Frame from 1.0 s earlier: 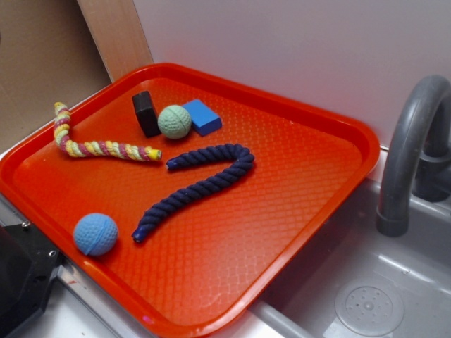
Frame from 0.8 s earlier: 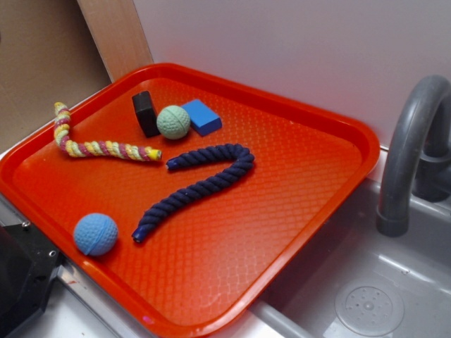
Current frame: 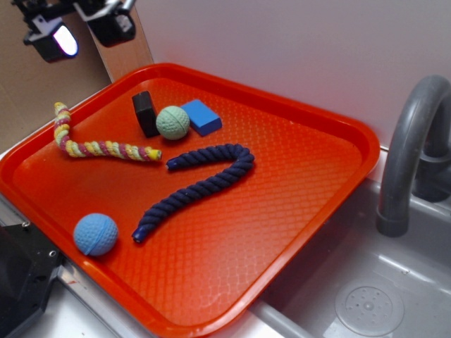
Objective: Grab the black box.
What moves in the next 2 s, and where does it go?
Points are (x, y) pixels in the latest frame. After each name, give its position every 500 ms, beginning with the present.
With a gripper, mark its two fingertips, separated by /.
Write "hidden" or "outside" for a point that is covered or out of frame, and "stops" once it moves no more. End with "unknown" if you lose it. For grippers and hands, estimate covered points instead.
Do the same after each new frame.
black box: (146, 113) (146, 113) (149, 114) (144, 91) (128, 40)
green ball: (173, 123) (173, 123) (175, 122) (177, 129) (181, 134)
robot's right gripper: (68, 57)/(113, 43) (85, 95)/(131, 76) (135, 122)/(172, 109) (140, 89)/(169, 83) (116, 1)/(140, 5)

